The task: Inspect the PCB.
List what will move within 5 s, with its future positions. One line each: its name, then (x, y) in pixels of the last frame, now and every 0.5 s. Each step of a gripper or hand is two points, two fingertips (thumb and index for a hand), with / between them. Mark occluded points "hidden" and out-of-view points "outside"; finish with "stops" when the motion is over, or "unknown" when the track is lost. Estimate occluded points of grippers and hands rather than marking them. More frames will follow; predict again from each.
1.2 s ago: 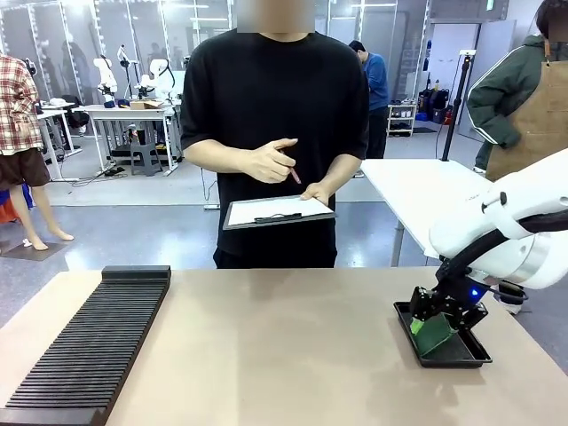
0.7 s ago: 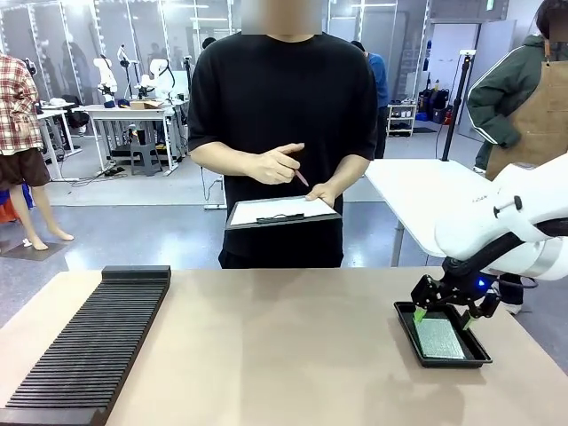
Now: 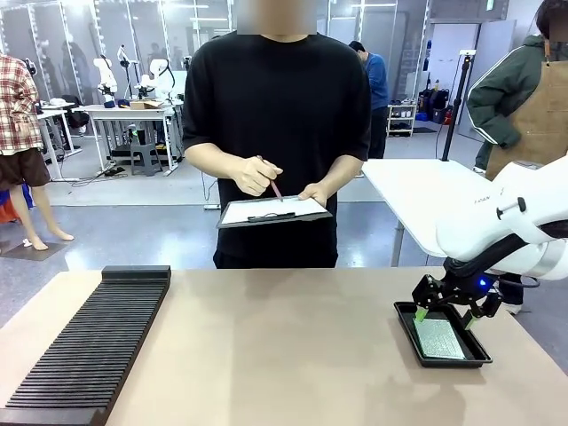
hand on the left: (281, 170)/(275, 177) (262, 167)/(257, 175) (271, 173)/(266, 180) (280, 179)/(275, 185) (275, 179)/(270, 187) (247, 179)/(242, 186) (227, 174)/(223, 183) (234, 171)/(233, 181) (238, 167)/(240, 178) (239, 163)/(244, 172) (248, 161)/(252, 171)
hand on the right: (300, 197)/(311, 207) (301, 196)/(313, 205) (313, 197)/(325, 205) (325, 197)/(337, 206) (307, 198)/(319, 206) (292, 200)/(305, 208) (289, 200)/(302, 208) (288, 200)/(300, 209) (287, 201)/(300, 210) (288, 200)/(303, 210) (292, 199)/(305, 210)
robot's right gripper: (465, 320)/(423, 313) (465, 320)/(423, 313) (465, 319)/(424, 311) (504, 272)/(458, 259) outside/(550, 223) outside outside/(565, 216) outside/(558, 211) stops

